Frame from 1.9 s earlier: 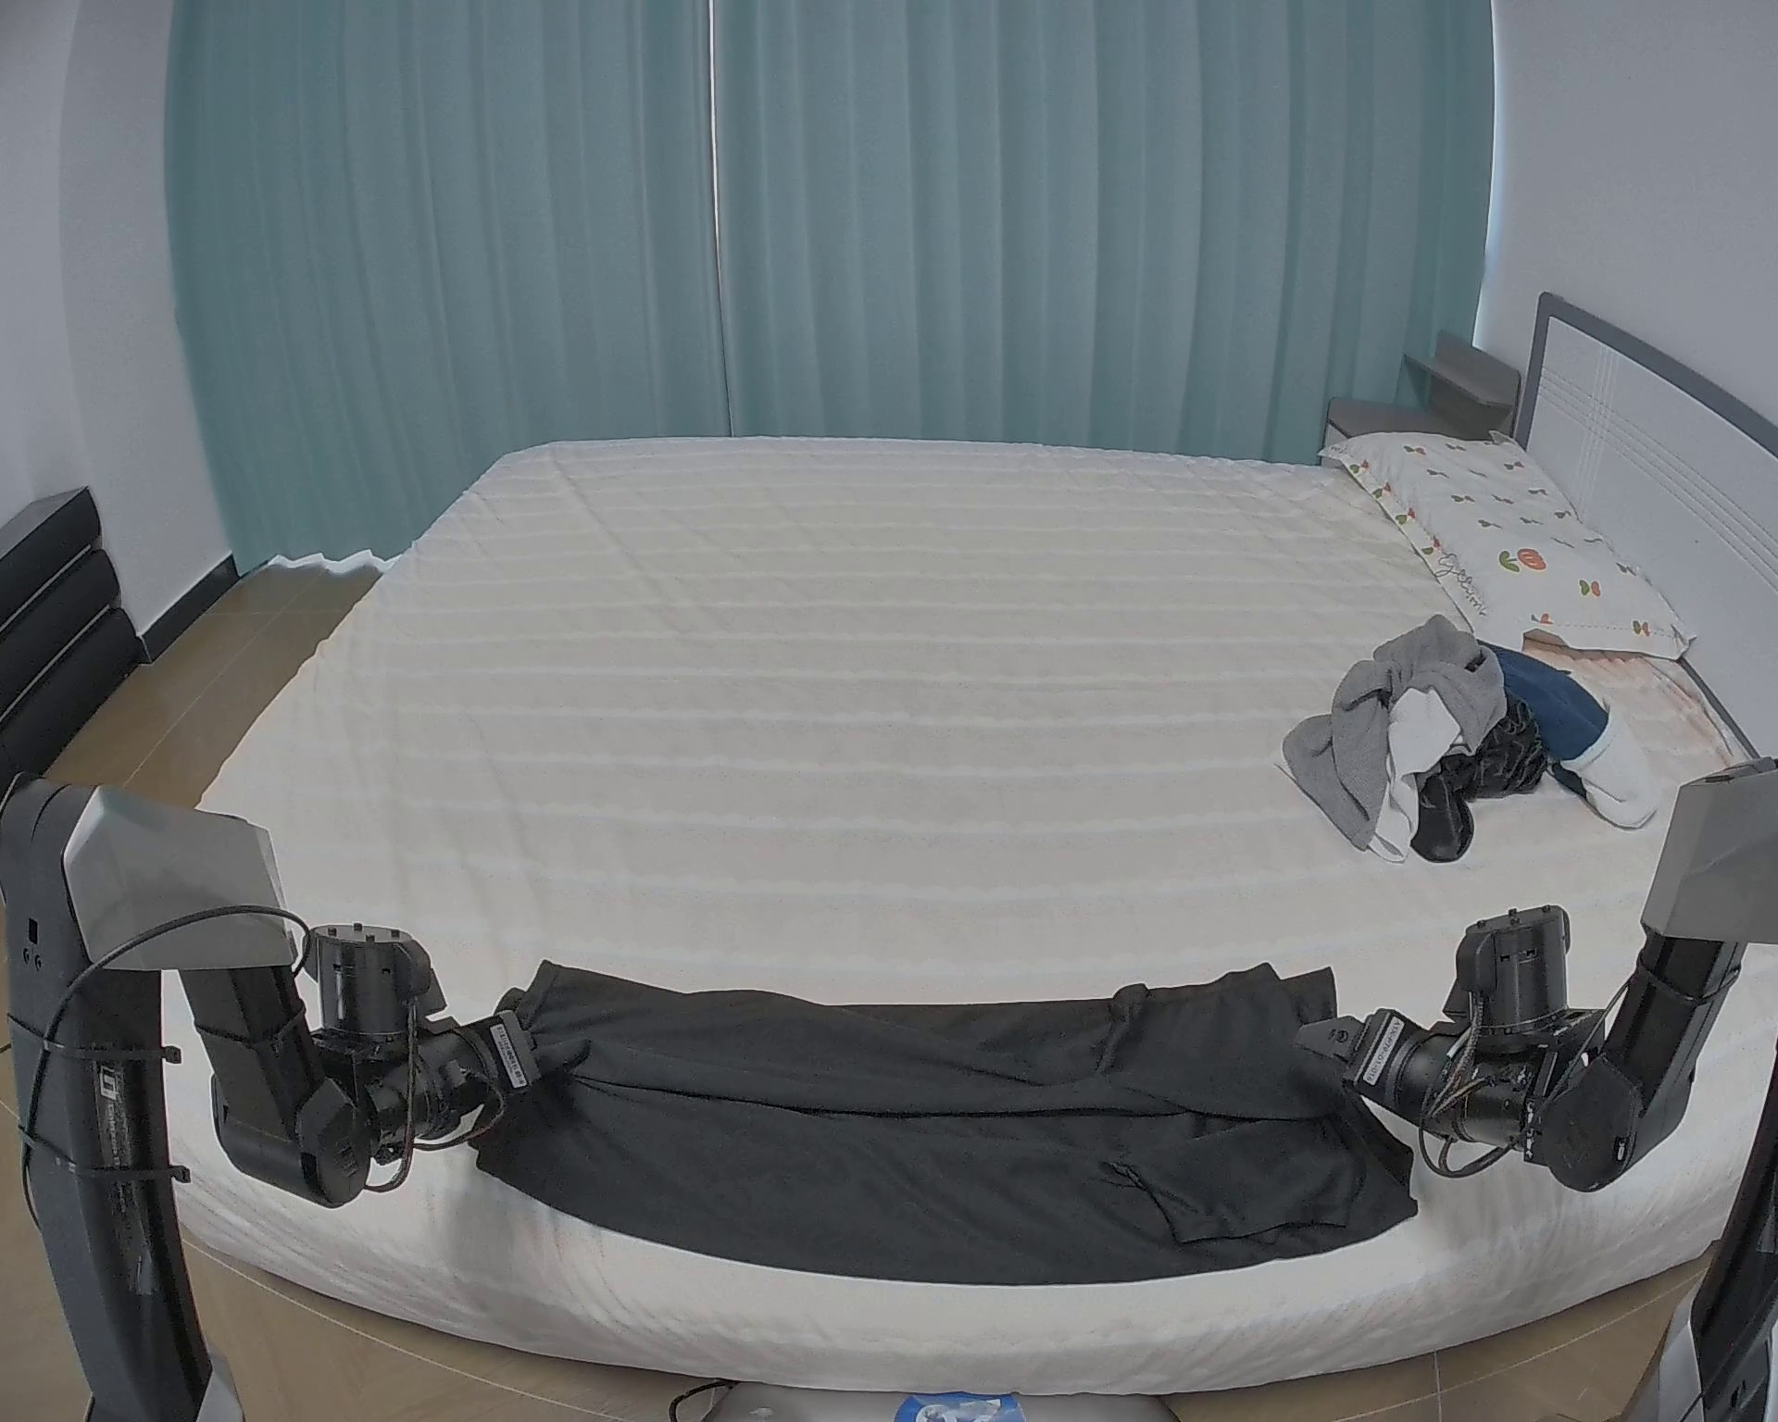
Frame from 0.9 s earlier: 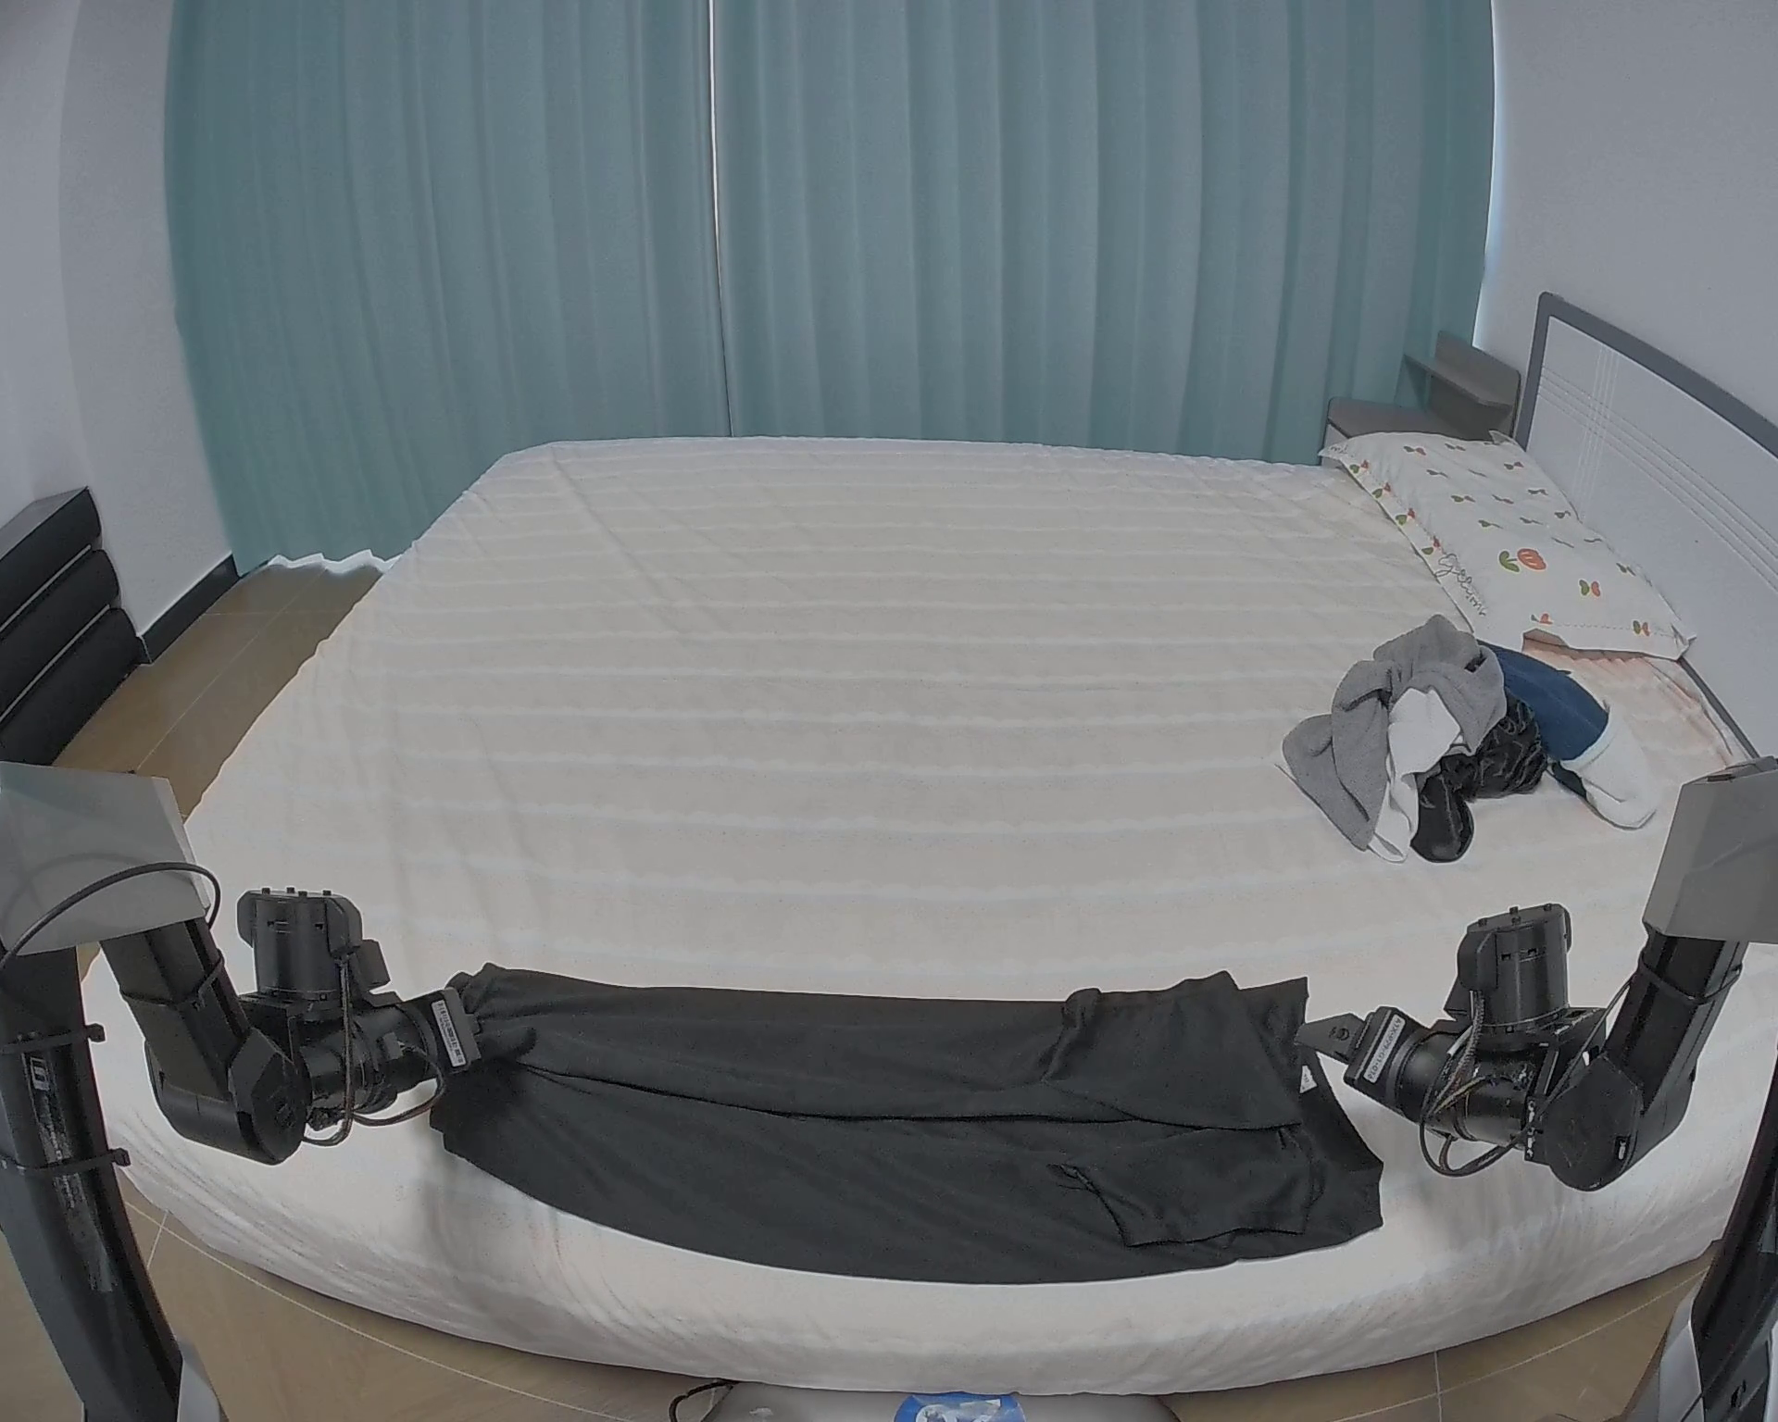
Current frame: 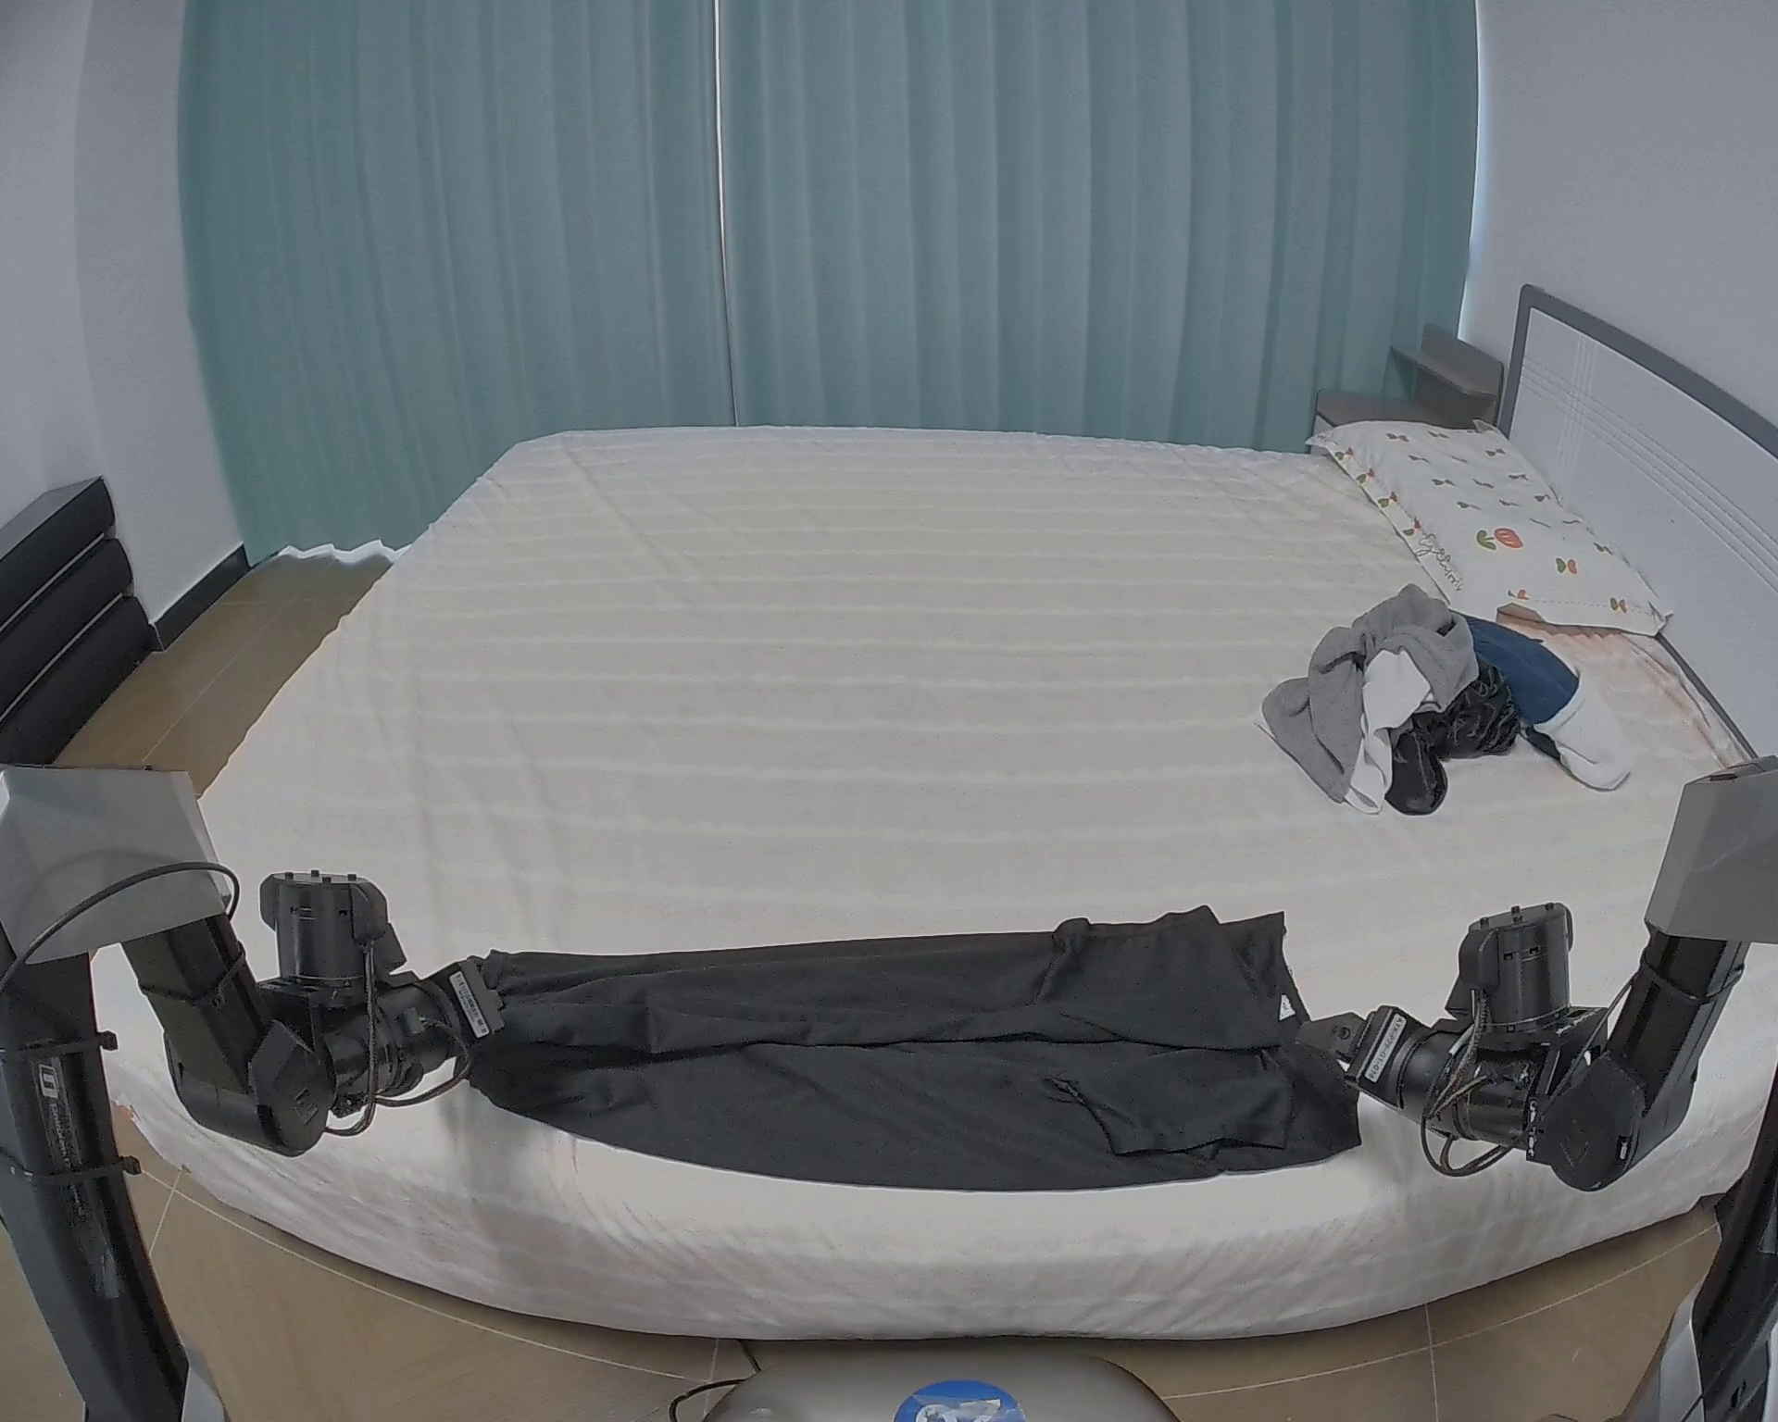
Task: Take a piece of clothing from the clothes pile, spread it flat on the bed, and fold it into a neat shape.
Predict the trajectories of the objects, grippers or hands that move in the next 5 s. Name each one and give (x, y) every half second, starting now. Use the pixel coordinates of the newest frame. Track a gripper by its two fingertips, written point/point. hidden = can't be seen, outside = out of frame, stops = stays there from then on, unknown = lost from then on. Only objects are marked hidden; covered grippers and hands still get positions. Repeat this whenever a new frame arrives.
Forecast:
black trousers: (928, 1055) (912, 1055) (867, 1059) (808, 1065) (751, 1071) (717, 1075) (717, 1075) (717, 1075) (783, 1075) (908, 1075) (1036, 1072)
robot's left gripper: (489, 1002)/(496, 999) (538, 976)/(545, 973) (591, 969)/(599, 966) (721, 938)/(731, 935) (829, 953)/(838, 950) (810, 975)/(925, 930) (746, 975)/(872, 911) (615, 1029)/(690, 923) (578, 1065)/(638, 959) stops
robot's right gripper: (1308, 1021)/(1395, 1075) (1308, 1023)/(1395, 1076) (1297, 1033)/(1386, 1084) (1293, 1041)/(1383, 1090) (1285, 1049)/(1377, 1097) (1278, 1056)/(1371, 1102) (1275, 1059)/(1368, 1105) (1273, 1047)/(1365, 1095) (1251, 1042)/(1344, 1087) (1208, 1039)/(1303, 1084) (1182, 1020)/(1282, 1066)

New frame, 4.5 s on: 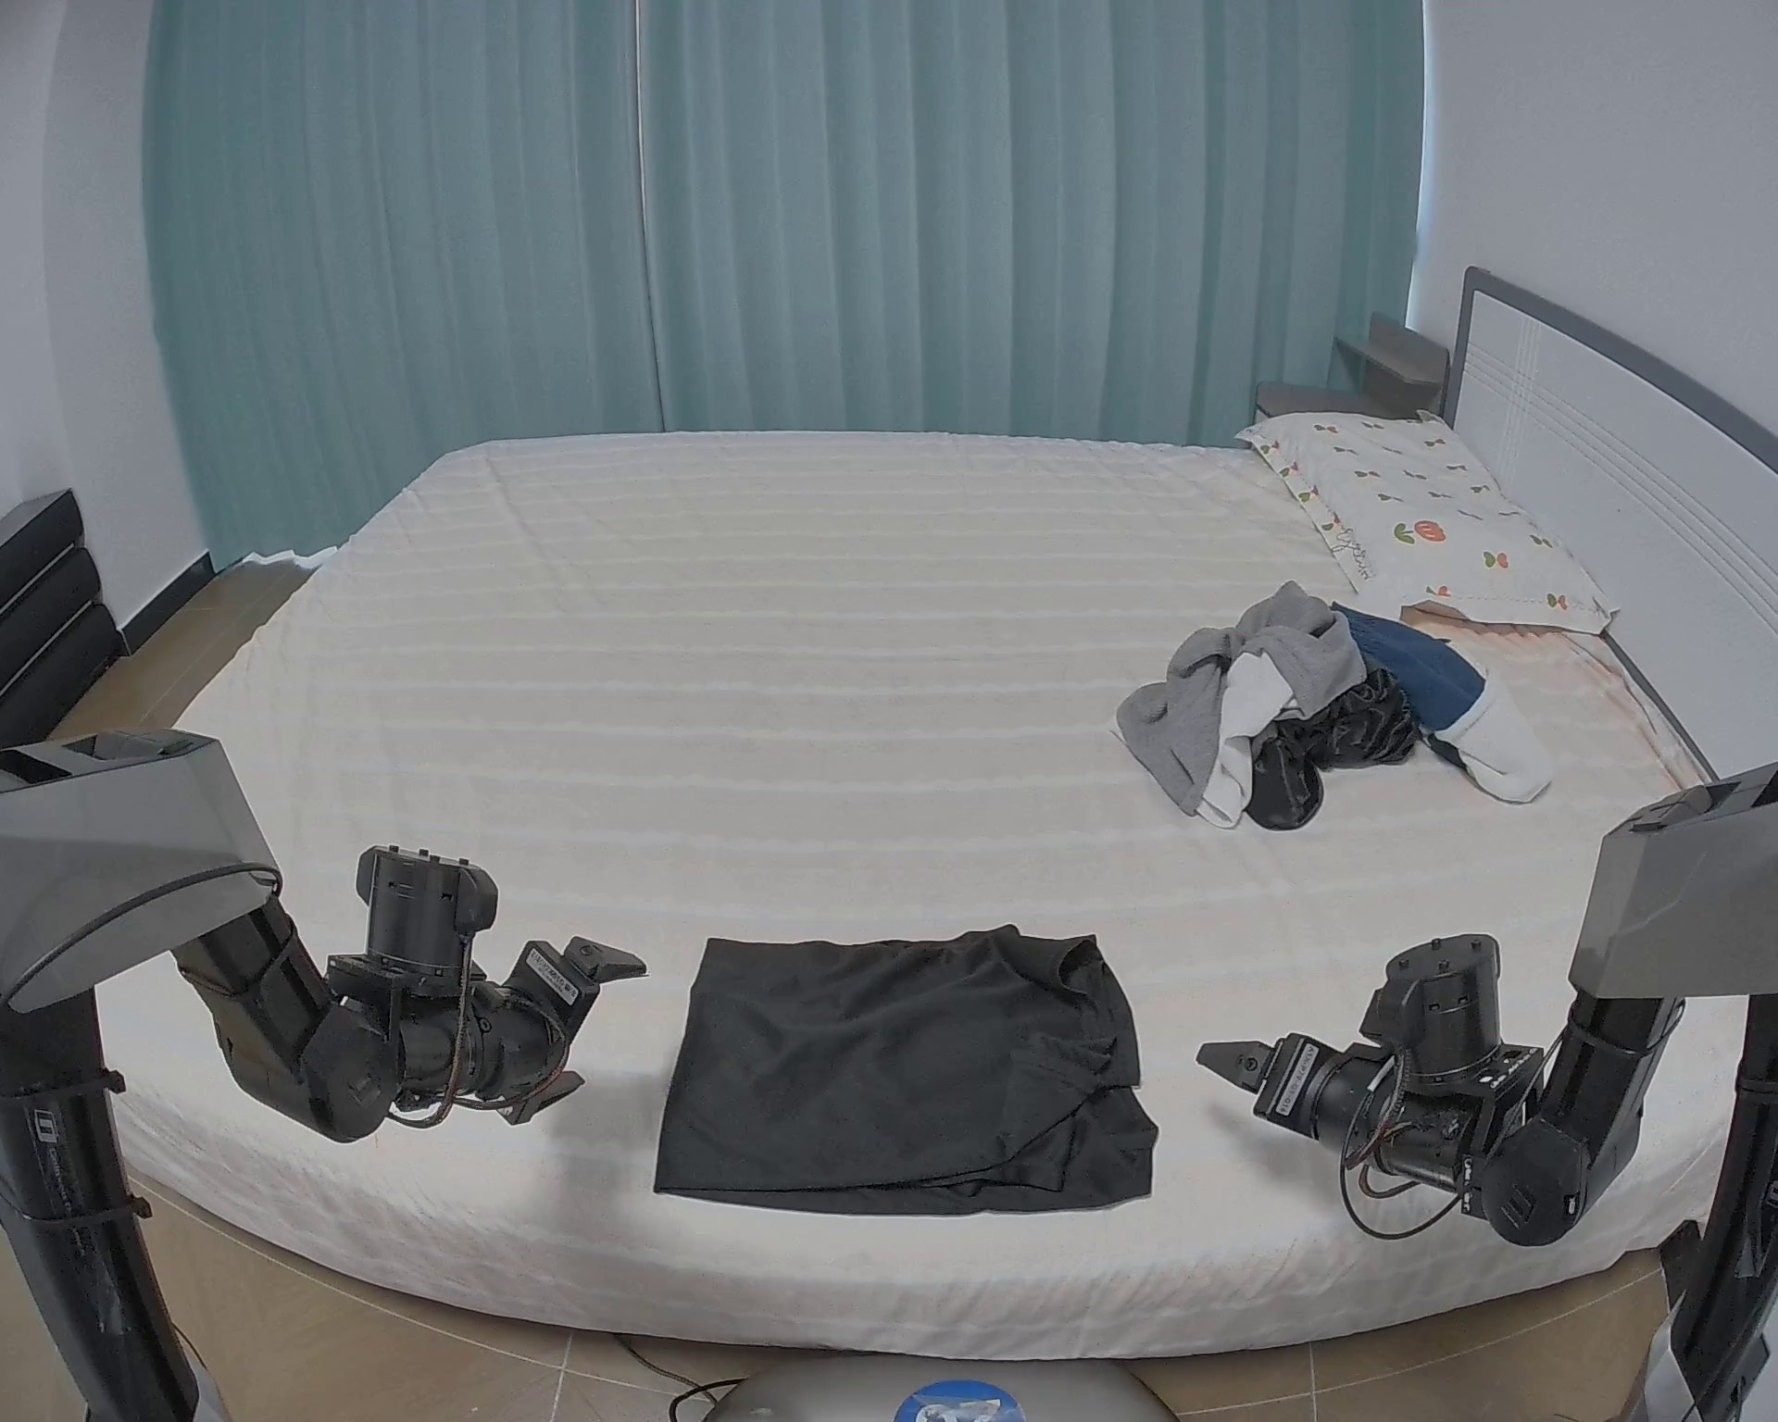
black trousers: (908, 1075) (1036, 1072) (1074, 1079) (1097, 1083) (1097, 1083) (1097, 1083) (1100, 1083) (1106, 1080) (1106, 1083) (1107, 1097) (1108, 1111)
robot's right gripper: (1208, 1039)/(1303, 1084) (1182, 1020)/(1282, 1066) (1210, 1036)/(1318, 1069) (1308, 1124)/(1421, 1132) (1309, 1084)/(1409, 1113) (1282, 1066)/(1361, 1101) (1330, 1101)/(1335, 1103) (1336, 1126)/(1354, 1130) (1295, 991)/(1374, 1055) (1262, 927)/(1334, 997) (1241, 924)/(1312, 990)

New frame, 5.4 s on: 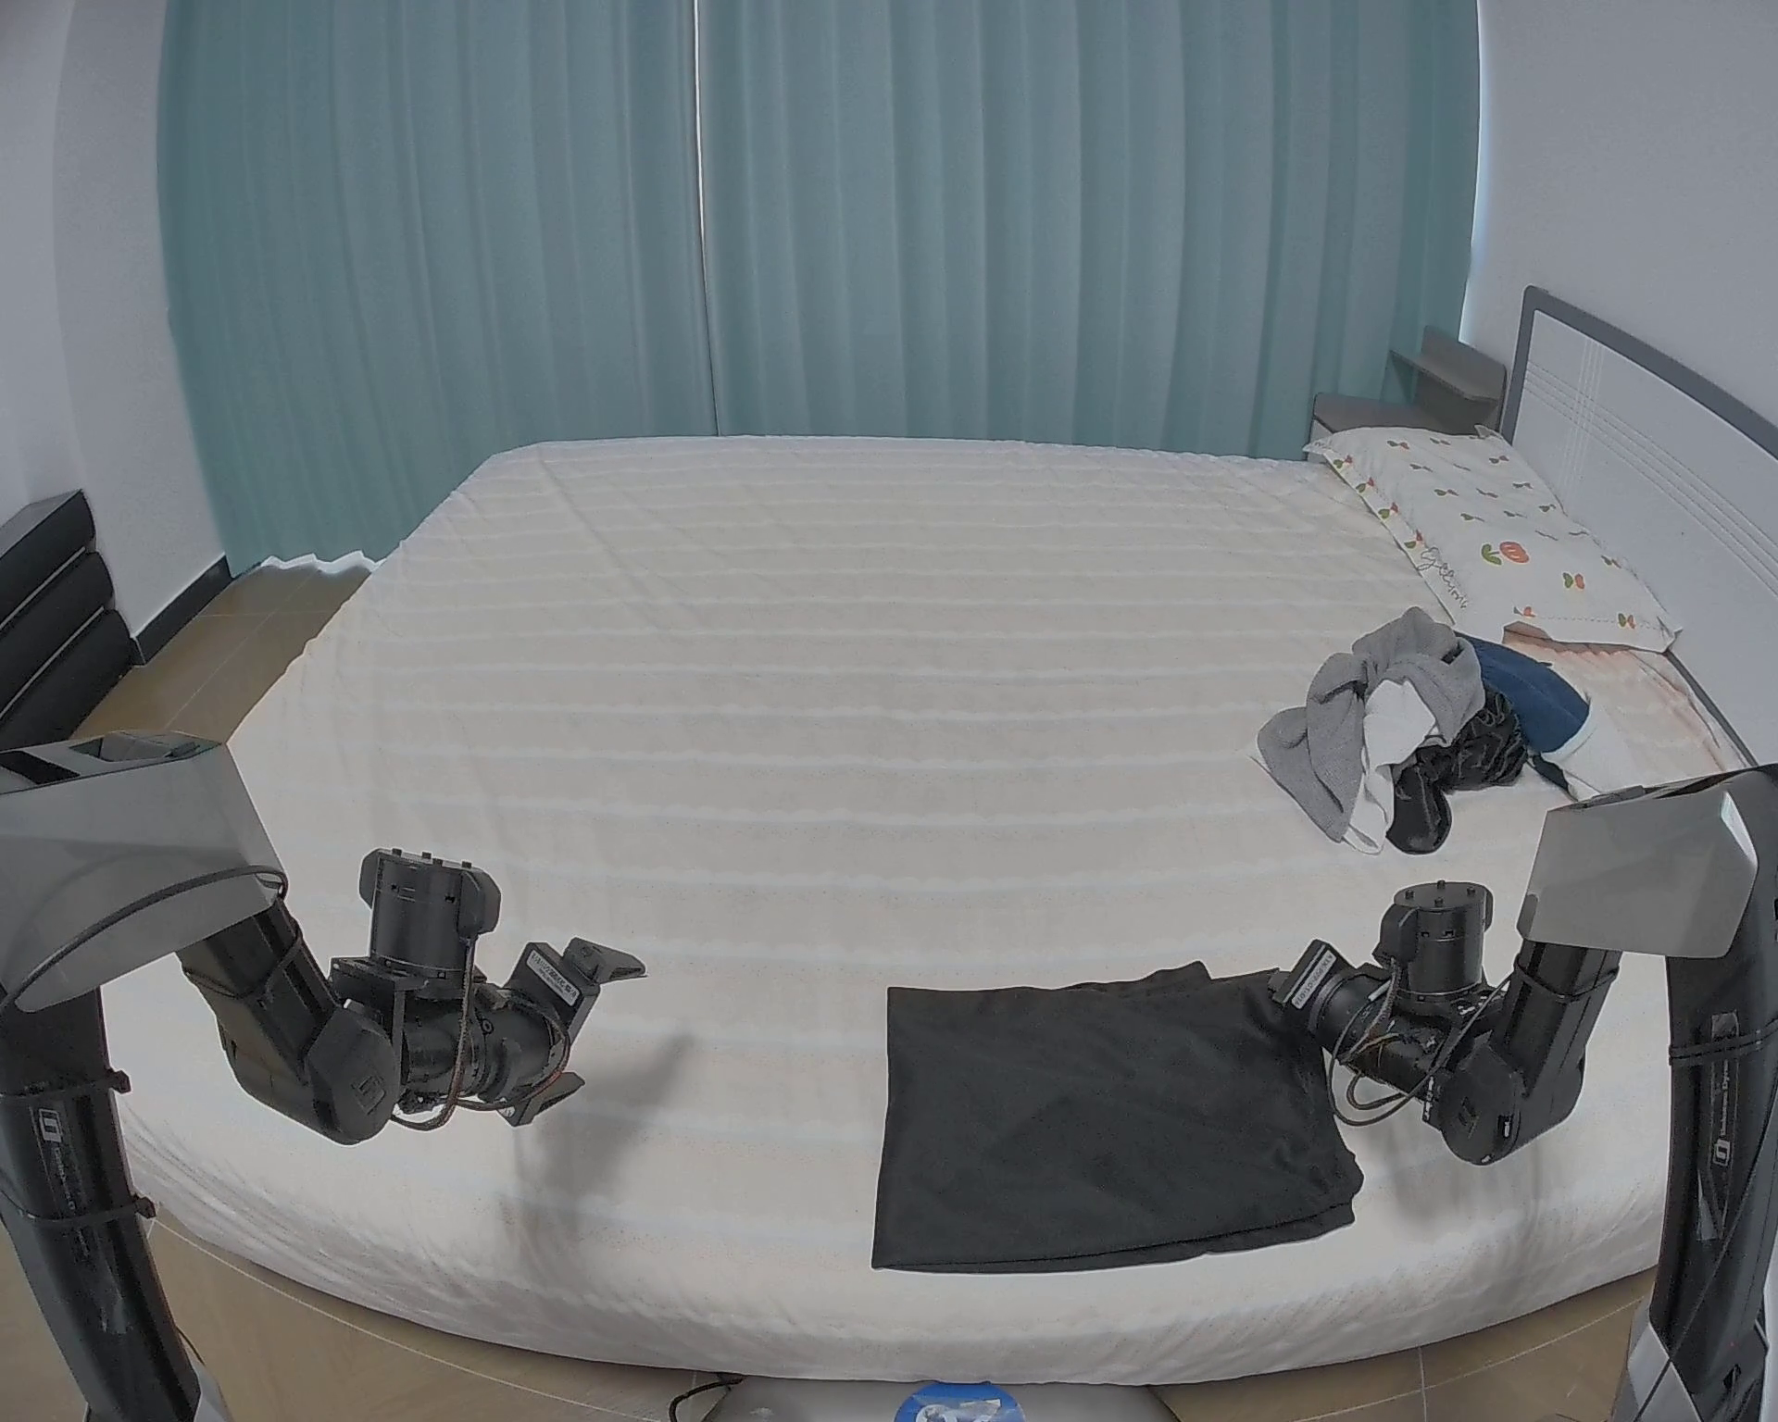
black trousers: (1108, 1122) (1110, 1121) (1111, 1119) (1110, 1114) (1105, 1090) (1100, 1066) (1098, 1059) (1101, 1055) (1078, 1056) (1038, 1057) (997, 1058)
robot's left gripper: (580, 1074)/(639, 967) (580, 1074)/(639, 968) (580, 1075)/(640, 968) (580, 1075)/(639, 968) (581, 1075)/(640, 969) (581, 1075)/(641, 969) (581, 1075)/(641, 969) (581, 1075)/(640, 969) (581, 1074)/(640, 968) (588, 1071)/(648, 965) (616, 1066)/(679, 960)
robot's right gripper: (1281, 968)/(1285, 972) (1310, 959)/(1314, 962) (1318, 964)/(1322, 967) (1291, 931)/(1358, 997) (1302, 1058)/(1386, 1091) (1291, 1102)/(1377, 1124) (1312, 1103)/(1327, 1107) (1333, 1124)/(1338, 1125) (1316, 1118)/(1364, 1127) (1321, 1041)/(1402, 1075) (1321, 1037)/(1403, 1071)

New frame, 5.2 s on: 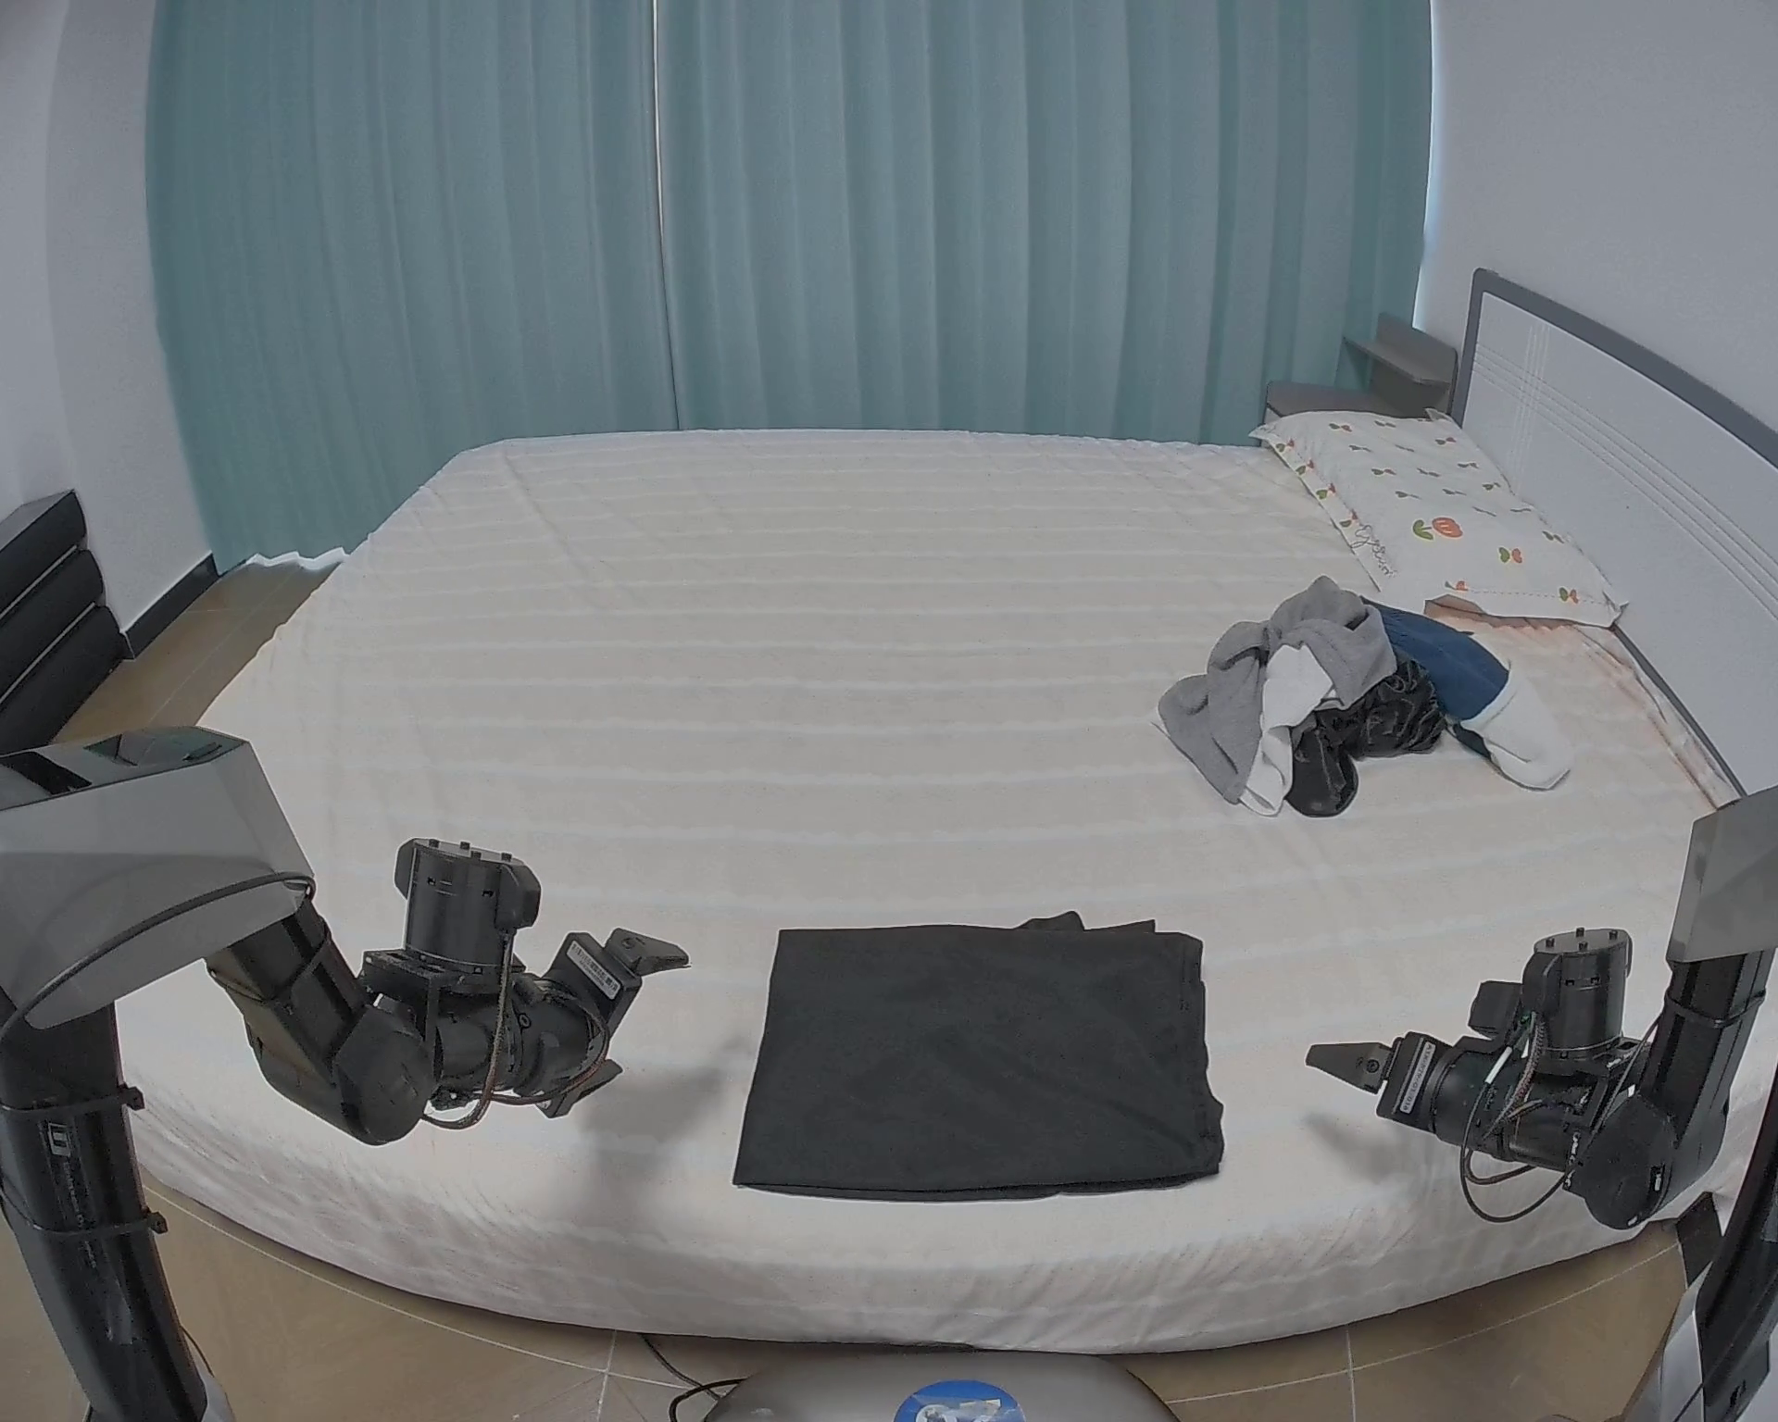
black trousers: (981, 1058) (901, 1070) (870, 1075) (870, 1075) (870, 1075) (869, 1075) (868, 1075) (869, 1075) (879, 1077) stops
robot's left gripper: (619, 1062)/(683, 957) (587, 1085)/(669, 999) (608, 1050)/(702, 998) (632, 1053)/(722, 1003) (636, 1056)/(728, 1015) (649, 1060)/(720, 1028) (669, 1044)/(677, 1040) (670, 1036)/(678, 1032) (664, 1043)/(671, 1039) stops
robot's right gripper: (1318, 1041)/(1401, 1074) (1315, 1055)/(1399, 1087) (1302, 1074)/(1389, 1101) (1295, 1085)/(1385, 1110) (1293, 1075)/(1382, 1101) (1291, 1085)/(1380, 1109) stops

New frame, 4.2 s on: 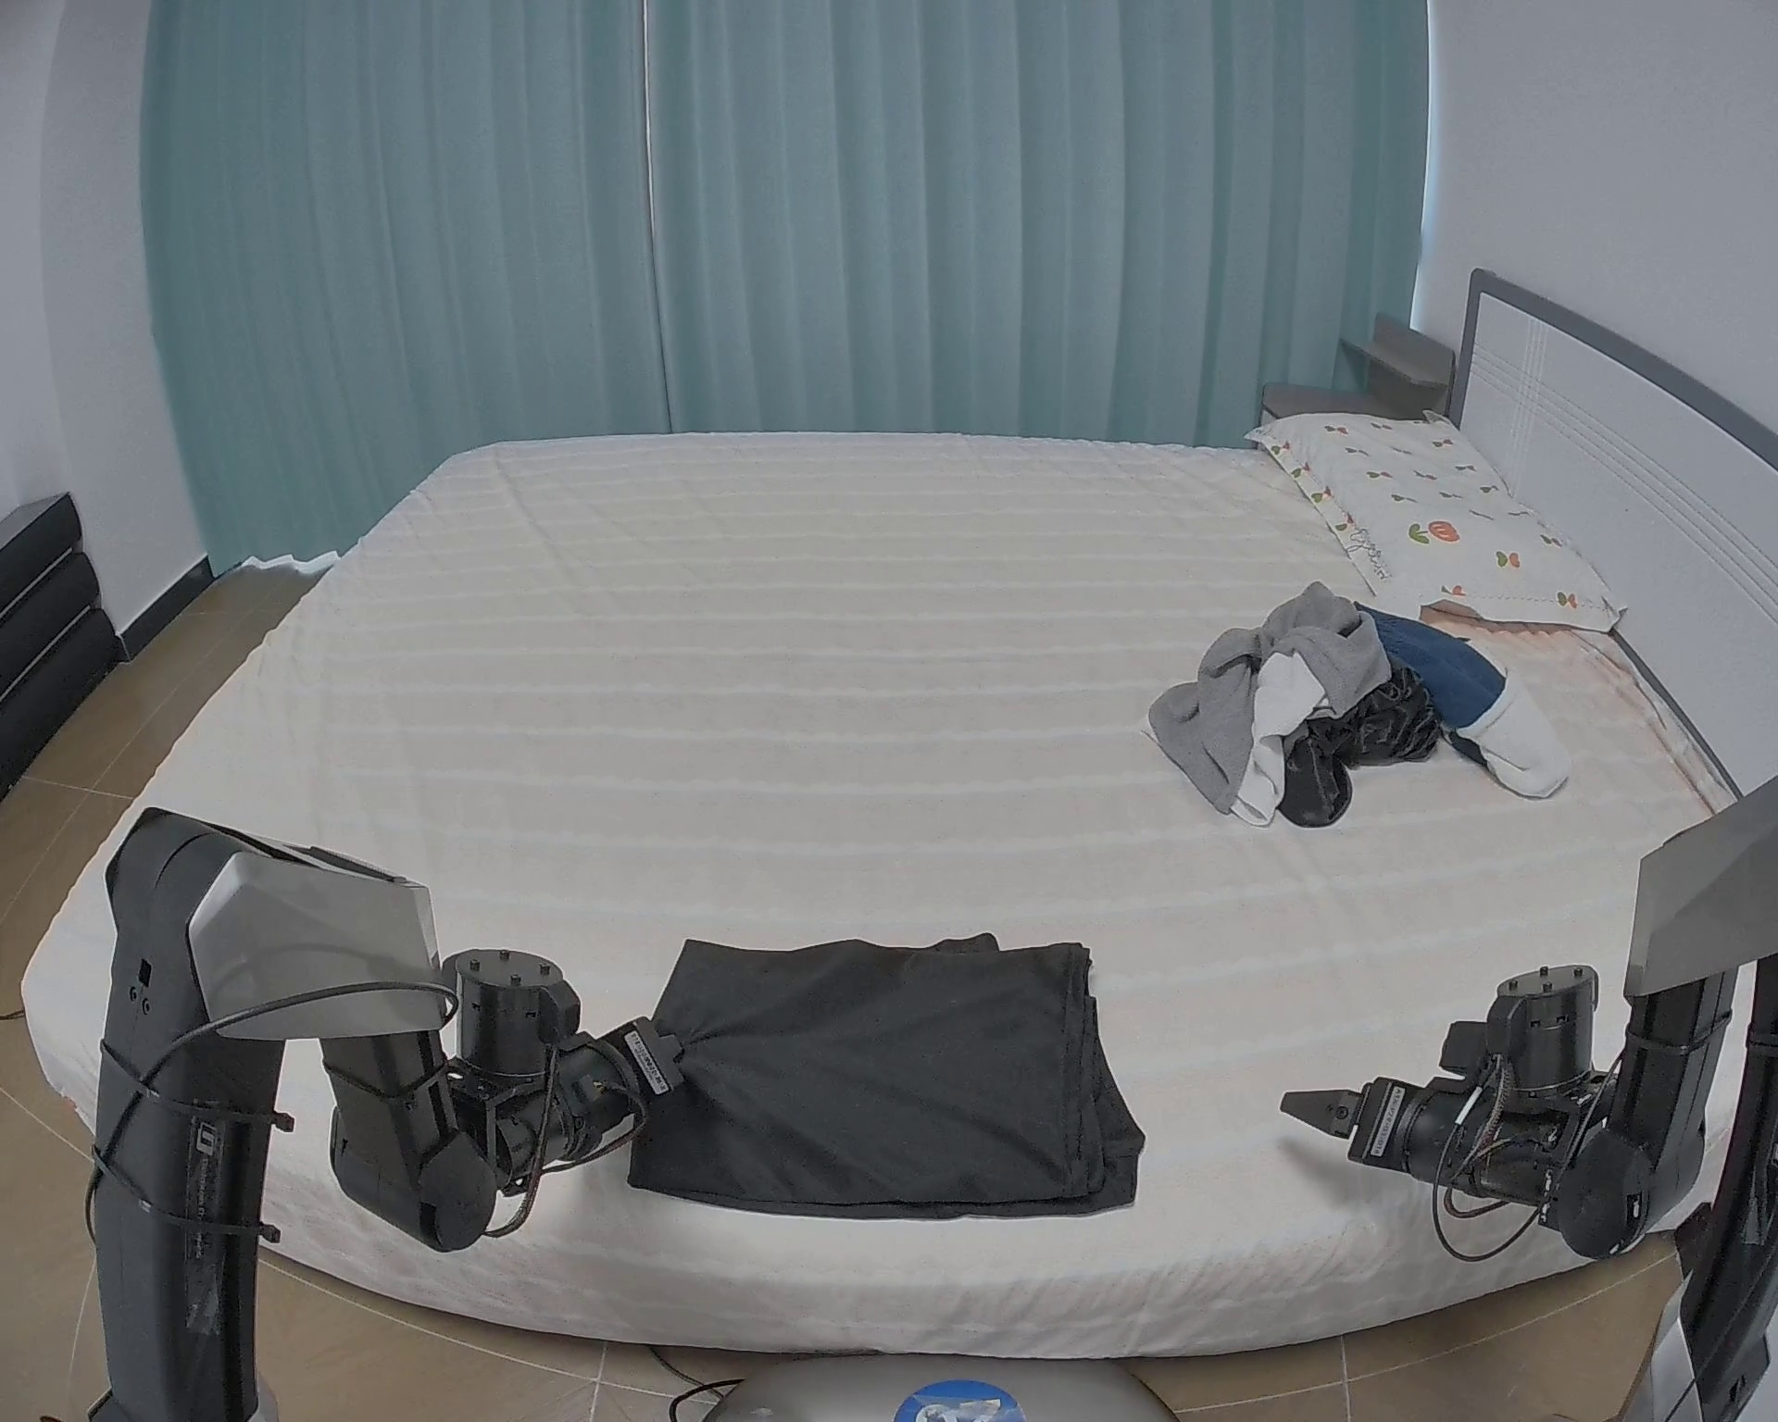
robot's left gripper: (662, 1043)/(669, 1039) (660, 1047)/(668, 1043) (660, 1048)/(668, 1044) (661, 1047)/(668, 1043) (661, 1049)/(668, 1045) (622, 1070)/(712, 1020) (528, 993)/(594, 913) (411, 902)/(486, 825) (283, 827)/(375, 773) (150, 891)/(255, 892) (113, 1131)/(248, 1222)
robot's right gripper: (1291, 1089)/(1380, 1113) (1291, 1090)/(1380, 1114) (1289, 1094)/(1379, 1118) (1289, 1095)/(1378, 1119) (1289, 1096)/(1378, 1120) (1289, 1095)/(1379, 1119) (1318, 991)/(1408, 1020) (1403, 919)/(1505, 926) (1557, 1023)/(1658, 984) (1662, 1187)/(1766, 1105) (1706, 1164)/outside

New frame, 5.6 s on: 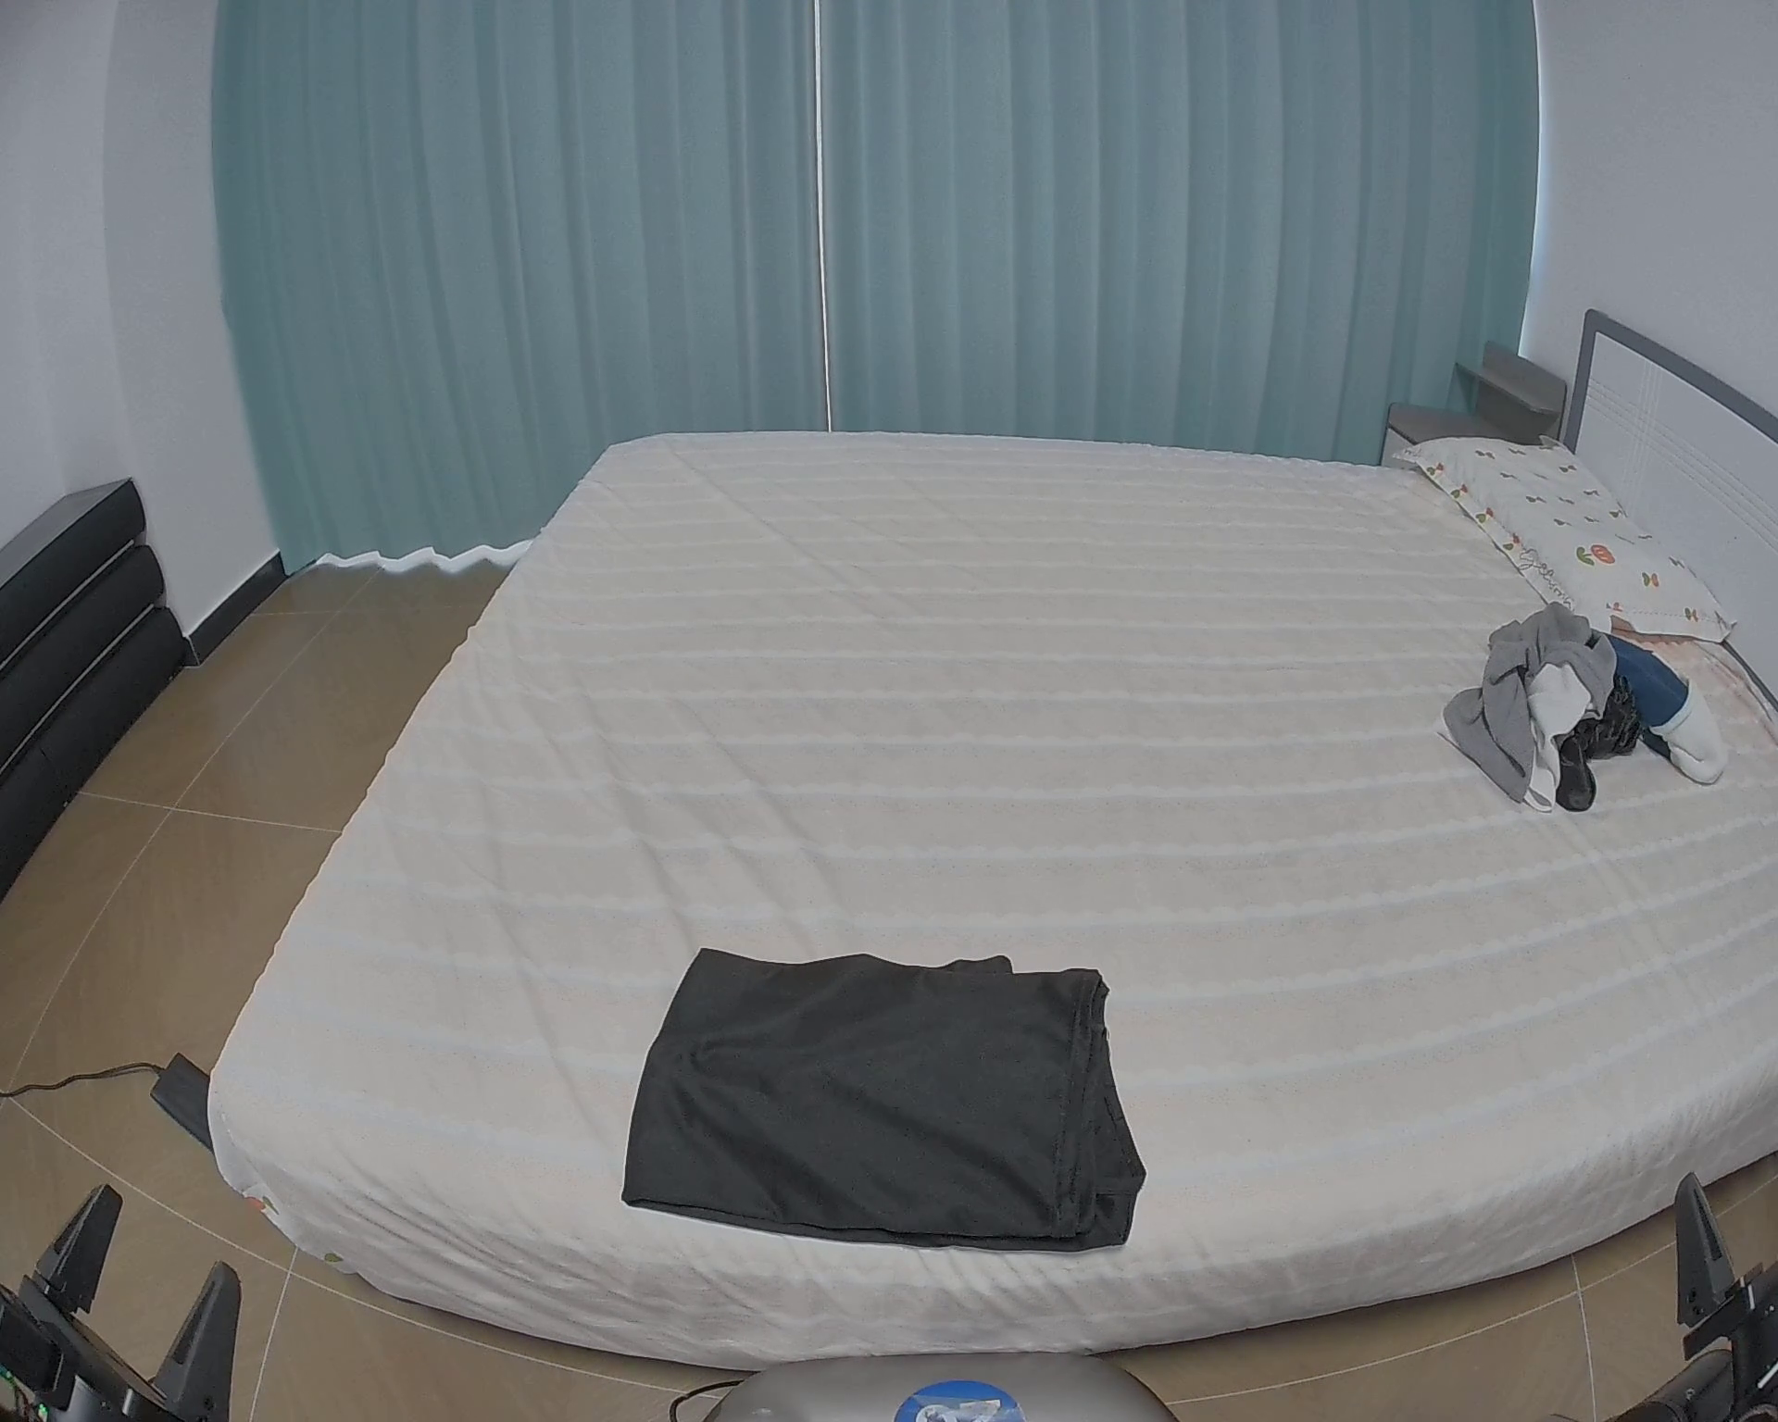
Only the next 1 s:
robot's right gripper: (1700, 1164)/outside (1671, 1194)/(1764, 1133) (1671, 1194)/(1764, 1132)

